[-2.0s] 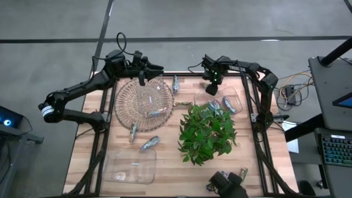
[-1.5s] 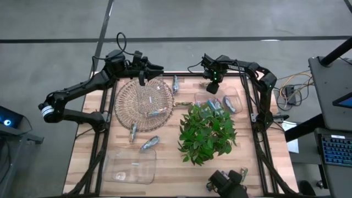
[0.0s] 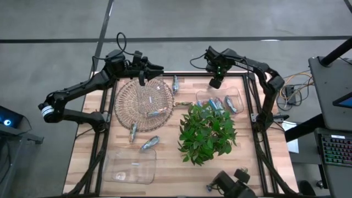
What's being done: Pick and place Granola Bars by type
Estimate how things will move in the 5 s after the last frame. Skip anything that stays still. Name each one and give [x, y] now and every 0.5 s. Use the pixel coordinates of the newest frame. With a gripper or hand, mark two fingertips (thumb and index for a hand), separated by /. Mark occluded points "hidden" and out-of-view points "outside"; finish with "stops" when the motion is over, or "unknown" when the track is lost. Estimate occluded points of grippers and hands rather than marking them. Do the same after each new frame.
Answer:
robot's right gripper: [219, 79]/[219, 79] [220, 80]/[220, 80] [220, 81]/[220, 81] [220, 81]/[220, 80] [219, 82]/[221, 75] [219, 88]/[220, 81] [218, 89]/[219, 84] [218, 87]/[218, 87] [219, 86]/[219, 86] [219, 83]/[219, 83] [218, 84]/[219, 81]

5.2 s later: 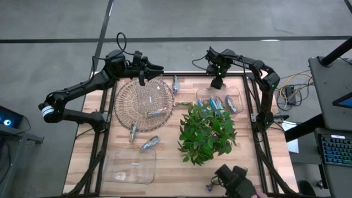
blue and silver granola bar: [217, 87] [217, 87] [217, 87] [216, 86] [217, 82] [215, 79] [212, 76] [208, 73] [201, 71] [193, 66] [186, 63]
hand on the right: outside [248, 197]/[258, 191] [240, 197]/[254, 188] [237, 196]/[252, 186] [242, 197]/[255, 188] outside outside outside outside outside outside
robot's right gripper: [218, 84]/[220, 79] [219, 85]/[222, 80] [221, 89]/[224, 85] [222, 90]/[224, 87] [224, 84]/[224, 84] [221, 83]/[221, 83] [219, 81]/[219, 81] [215, 78]/[215, 78] [207, 78]/[207, 78] [200, 72]/[200, 72] [189, 68]/[189, 68]

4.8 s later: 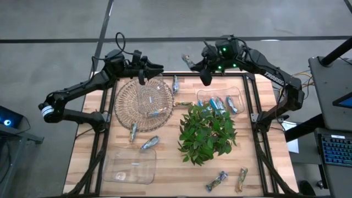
blue and silver granola bar: [189, 62] [181, 64] [173, 65] [172, 67] [172, 68] [172, 69] [166, 79] [159, 89] [153, 100] [154, 104] [153, 107]
robot's left gripper: [164, 67]/[164, 70] [163, 61]/[163, 66] [163, 58]/[164, 65] [170, 59]/[171, 67] [171, 63]/[171, 63] [170, 64]/[170, 64] [165, 70]/[165, 70] [160, 85]/[160, 85] [159, 97]/[159, 97] [159, 103]/[159, 103] [158, 106]/[158, 106]
robot's right gripper: [192, 69]/[192, 69] [182, 71]/[182, 71] [174, 71]/[174, 71] [172, 73]/[172, 73] [173, 73]/[173, 73] [178, 74]/[179, 68] [191, 73]/[193, 65] [200, 68]/[203, 60] [208, 67]/[211, 59] [211, 70]/[213, 61] [211, 69]/[213, 61]

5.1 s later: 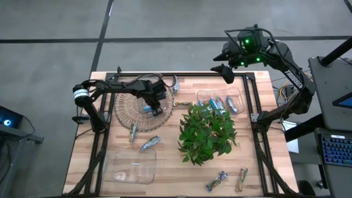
robot's left gripper: [158, 106]/[158, 106] [157, 103]/[159, 107] [160, 95]/[162, 102] [168, 80]/[171, 88] [170, 76]/[172, 84] [170, 76]/[172, 84] [168, 77]/[170, 84] [166, 78]/[168, 85] [165, 78]/[168, 85] stops
robot's right gripper: [211, 69]/[213, 61] [211, 69]/[213, 61] [213, 68]/[215, 59] [218, 77]/[220, 69] [233, 100]/[234, 93] [243, 124]/[241, 115] [248, 144]/[243, 135] [244, 167]/[238, 157] [244, 181]/[238, 173] [244, 185]/[238, 177] [245, 181]/[240, 175]

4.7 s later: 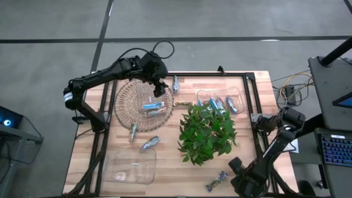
orange and silver granola bar: hidden hidden hidden [244, 161] [243, 138] [243, 116] [247, 92] [251, 70] [238, 60] [209, 51] [183, 43]
robot's left gripper: [165, 78]/[167, 86] [163, 80]/[165, 88] [163, 80]/[165, 88] [163, 80]/[165, 87] [163, 80]/[166, 88] [163, 81]/[166, 88] [173, 76]/[174, 84] [178, 69]/[179, 76] [180, 65]/[181, 73] [182, 60]/[182, 69] [174, 42]/[175, 50]
robot's right gripper: [244, 183]/[239, 175] [244, 180]/[243, 177] [247, 177]/[247, 176] [247, 162]/[247, 161] [242, 137]/[242, 136] [243, 118]/[243, 118] [243, 92]/[243, 92] [250, 71]/[250, 71] [236, 61]/[236, 61] [200, 49]/[200, 49] [182, 45]/[182, 44]

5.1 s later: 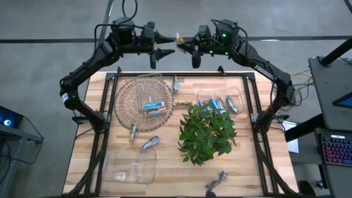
orange and silver granola bar: [181, 43] [175, 46] [174, 46] [169, 57] [165, 67] [160, 77] [156, 87] [152, 96] [151, 100] [151, 99] [152, 97]
robot's left gripper: [173, 42]/[174, 50] [174, 39]/[174, 47] [175, 43]/[175, 44] [174, 45]/[174, 45] [165, 66]/[165, 66] [156, 86]/[156, 86] [154, 94]/[154, 94] [154, 99]/[154, 99] [153, 100]/[153, 101] [154, 98]/[154, 99] [157, 90]/[159, 95]
robot's right gripper: [180, 45]/[180, 45] [174, 48]/[174, 48] [173, 49]/[173, 48] [182, 55]/[183, 48] [198, 65]/[199, 56] [200, 69]/[200, 60] [200, 71]/[201, 62] [199, 74]/[200, 66] [199, 76]/[199, 67] [199, 76]/[199, 67] [204, 81]/[204, 73]

